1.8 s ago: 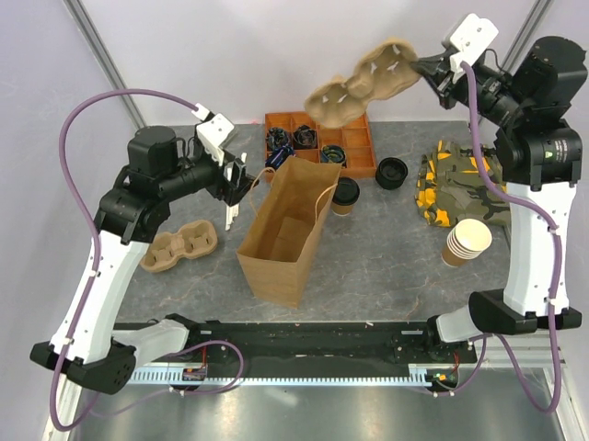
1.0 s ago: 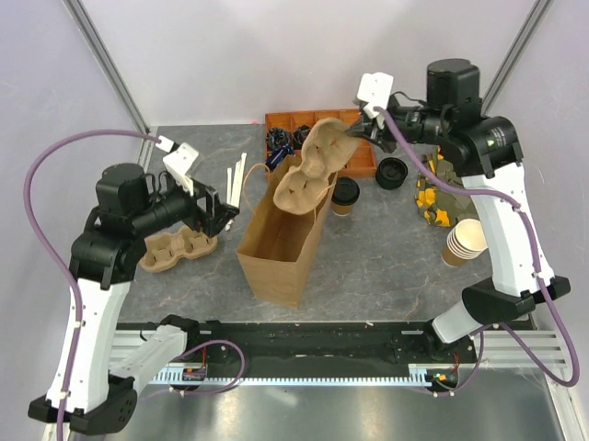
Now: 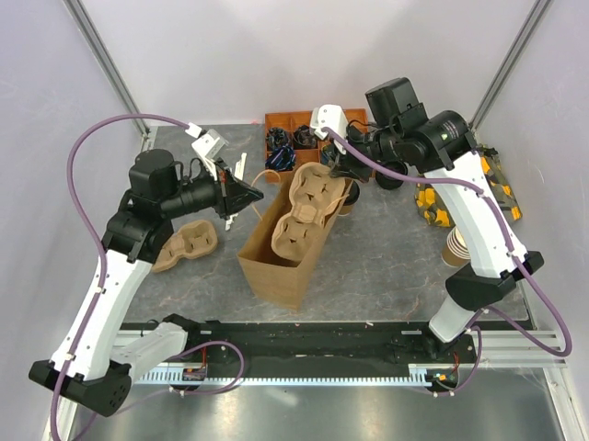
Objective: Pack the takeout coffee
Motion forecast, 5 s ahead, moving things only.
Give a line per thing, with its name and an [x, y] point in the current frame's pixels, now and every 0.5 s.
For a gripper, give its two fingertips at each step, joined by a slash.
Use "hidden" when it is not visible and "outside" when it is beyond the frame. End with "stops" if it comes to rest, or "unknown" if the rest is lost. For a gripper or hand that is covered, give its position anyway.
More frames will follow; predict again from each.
brown paper bag: [291, 236] [299, 246] [303, 254] [302, 258] [301, 260] [300, 261] [297, 256] stops
pulp cup carrier: [306, 212] [307, 236] [305, 250] [301, 254] [301, 256] [298, 256] [294, 256] stops
robot's left gripper: [263, 193]/[263, 193] [274, 197]/[274, 197] [288, 213]/[288, 213] [280, 217]/[280, 217] [269, 229]/[269, 229] [268, 233]/[268, 233] [268, 235]/[268, 235] [260, 226]/[273, 240] [247, 209]/[271, 232] [233, 181]/[261, 204] [217, 165]/[249, 177]
robot's right gripper: [330, 174]/[330, 174] [328, 200]/[328, 200] [328, 222]/[328, 222] [322, 229]/[322, 229] [319, 233]/[319, 233] [311, 232]/[314, 221] [300, 217]/[308, 193] [293, 183]/[310, 148] [296, 171]/[319, 138] [296, 161]/[317, 128] [306, 195]/[323, 171]

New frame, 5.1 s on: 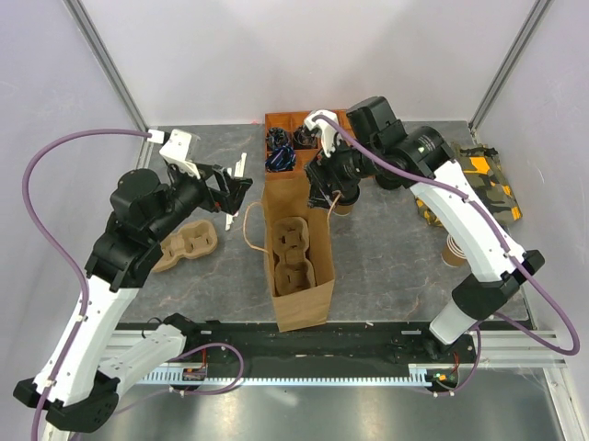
brown paper bag: [298, 253] [294, 251] [306, 257] [339, 261] [379, 251] [403, 242] [406, 241] [407, 240] [404, 241] [395, 245] [376, 243]
pulp cup carrier: [293, 256] [291, 257] [294, 263] [325, 268] [366, 254] [391, 246] [394, 246] [396, 247] [393, 249] [382, 254] [366, 252]
coffee cup with black lid: [344, 196] [344, 196] [344, 196] [344, 196] [344, 196] [344, 196] [344, 196] [344, 196] [340, 200] [325, 210] [289, 222]
robot's left gripper: [218, 166]/[250, 177] [222, 164]/[253, 175] [229, 163]/[259, 173] [247, 158]/[274, 168] [293, 164]/[314, 175] [322, 165]/[341, 180] [337, 177]/[354, 196] [338, 179]/[353, 200] [340, 181]/[352, 200] [322, 193]/[333, 211] [280, 206]/[293, 224]
robot's right gripper: [309, 204]/[325, 182] [317, 201]/[328, 190] [327, 202]/[327, 202] [357, 207]/[357, 207] [410, 204]/[410, 204] [435, 197]/[435, 197] [440, 196]/[440, 196] [439, 196]/[439, 196] [438, 196]/[438, 196] [421, 194]/[421, 194] [383, 189]/[383, 189]

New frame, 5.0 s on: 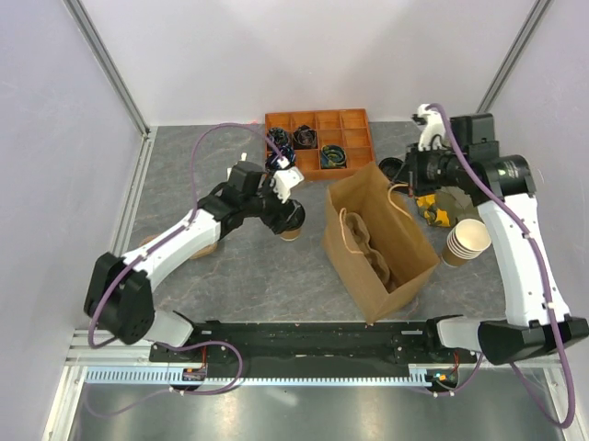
brown paper bag: [378, 243] [360, 243] [364, 243] [365, 243] [364, 243] [363, 242] [362, 236] [362, 230] stops
pulp cup carrier: [366, 252] hidden hidden [354, 254] [353, 253] [352, 253] hidden [340, 239] stops
coffee cup with black lid: [290, 220] [277, 240] [277, 239] [277, 239] [277, 239] [277, 239] [274, 243] stops
robot's left gripper: [284, 203]/[297, 222] [270, 223]/[283, 241] [270, 223]/[283, 241] [270, 223]/[283, 241] [270, 223]/[282, 240] [269, 223]/[282, 241] [266, 228]/[279, 246] stops
robot's right gripper: [390, 187]/[390, 187] [360, 185]/[360, 185] [352, 184]/[370, 167] [363, 177]/[386, 154] [382, 203]/[408, 179] [379, 210]/[393, 197] [374, 191]/[374, 191] [370, 187]/[370, 187] stops

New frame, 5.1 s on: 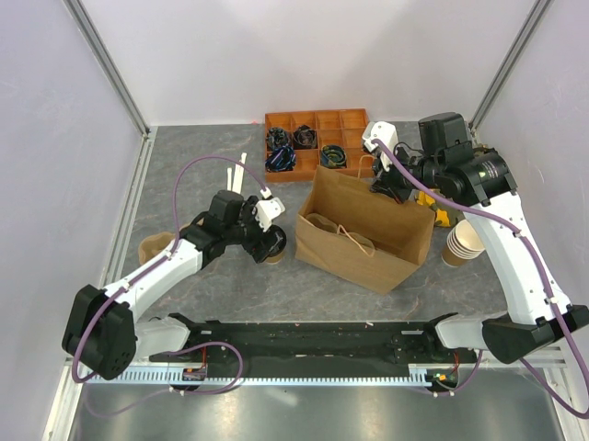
brown paper bag: [364, 230] [364, 230] [364, 230] [364, 230] [364, 230] [364, 231] [364, 235] [365, 237] [366, 238] [353, 240] [343, 244]
pulp cup carrier: [339, 238] [340, 239] [340, 239] [341, 240] [341, 240] [340, 241] [339, 243] [341, 244] [341, 247] [334, 248] [331, 249]
coffee cup with black lid: [272, 244] [272, 244] [273, 242] [269, 242] [269, 243] [267, 237] [260, 221] [262, 201] [287, 215] [315, 224] [325, 232]
robot's left gripper: [262, 224]/[277, 248] [264, 223]/[279, 248] [267, 225]/[278, 245] [261, 224]/[274, 243] [260, 226]/[274, 245] [261, 226]/[274, 244] [249, 204]/[266, 222] [235, 177]/[253, 207] [276, 194]/[281, 231] [317, 209]/[317, 247] [325, 218]/[324, 252]
robot's right gripper: [370, 188]/[370, 188] [370, 188]/[370, 188] [370, 188]/[370, 188] [368, 186]/[368, 186] [368, 186]/[368, 186] [367, 186]/[367, 186] [354, 198]/[354, 198] [356, 204]/[356, 204] [351, 204]/[351, 204] [344, 201]/[344, 201] [336, 209]/[336, 209]

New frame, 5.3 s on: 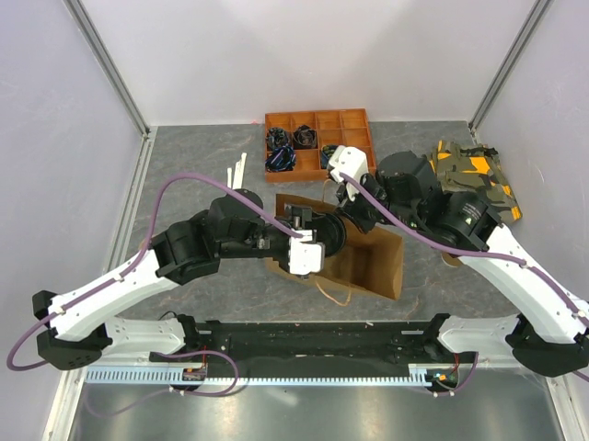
brown paper bag: [338, 246] [335, 248] [329, 255] [323, 258] [320, 257] [314, 263] [311, 265] [313, 264] [309, 267] [306, 269] [306, 273]
coffee cup with black lid: [326, 235] [327, 239] [320, 242] [316, 246] [314, 251] [317, 251] [317, 251] [317, 248] [316, 254] [315, 262] [315, 266]
robot's left gripper: [326, 219]/[324, 253] [329, 225]/[325, 257] [313, 242]/[308, 272] [311, 224]/[315, 255] [313, 242]/[313, 271] [317, 241]/[317, 269] [315, 243]/[314, 271] [318, 234]/[318, 263] [317, 246]/[314, 274] [314, 252]/[311, 279] [318, 258]/[311, 282]
robot's right gripper: [335, 209]/[335, 209] [332, 208]/[332, 208] [331, 209]/[331, 209] [328, 210]/[328, 210] [322, 211]/[322, 211] [315, 219]/[315, 219] [310, 226]/[310, 226] [309, 226]/[309, 226] [306, 231]/[306, 231] [304, 241]/[304, 241] [303, 244]/[303, 244]

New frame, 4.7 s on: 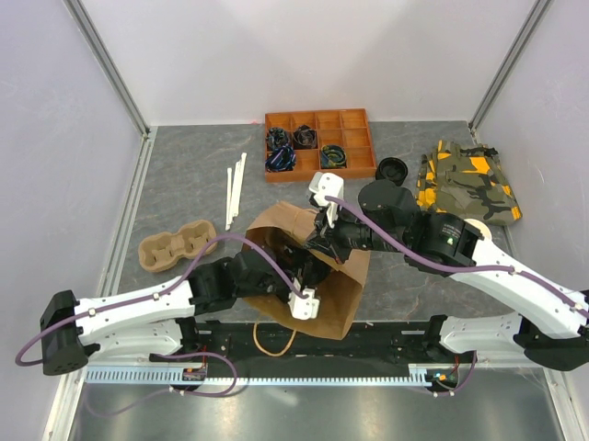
brown paper bag: [306, 270] [305, 274] [306, 275] [309, 273] [310, 275] [313, 275] [316, 274] [319, 274] [321, 271] [322, 273] [321, 277]
coffee cup with black lid: [314, 266] [315, 266] [317, 267] [320, 267] [323, 268] [325, 269] [327, 270] [329, 270] [332, 268] stops
robot's left gripper: [315, 256]/[311, 281] [318, 260]/[308, 283] [322, 260]/[311, 282] [324, 257]/[313, 280] [328, 259]/[317, 281] [332, 259]/[320, 281] [335, 257]/[324, 281] [333, 261]/[321, 285] [334, 260]/[322, 283] [338, 257]/[327, 280] [341, 257]/[330, 280]
robot's right gripper: [304, 243]/[304, 243] [303, 244]/[303, 244] [302, 245]/[302, 245] [304, 245]/[304, 245] [301, 238]/[301, 238] [302, 236]/[302, 236] [310, 232]/[310, 232] [320, 243]/[325, 223] [328, 233]/[329, 230] [322, 247]/[322, 247] [320, 247]/[320, 247]

